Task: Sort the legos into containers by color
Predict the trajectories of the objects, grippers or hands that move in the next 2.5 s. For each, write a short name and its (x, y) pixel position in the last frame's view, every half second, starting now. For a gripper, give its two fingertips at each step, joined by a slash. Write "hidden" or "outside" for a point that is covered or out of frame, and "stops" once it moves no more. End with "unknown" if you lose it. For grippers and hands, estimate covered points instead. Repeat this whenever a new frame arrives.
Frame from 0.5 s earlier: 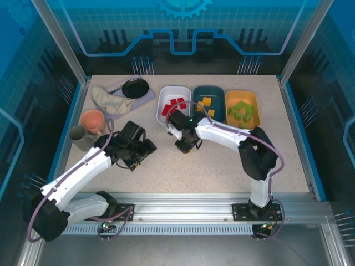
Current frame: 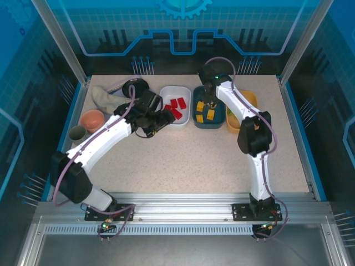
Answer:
robot's left gripper: (157, 130)/(171, 121) (157, 123)/(171, 114) (142, 129)/(160, 120) (111, 149)/(131, 146) (108, 134)/(127, 130) (111, 127)/(130, 124)
robot's right gripper: (210, 102)/(214, 101) (210, 104)/(220, 101) (207, 105)/(228, 100) (231, 140)/(251, 137) (228, 126)/(247, 124) (231, 125)/(249, 123)

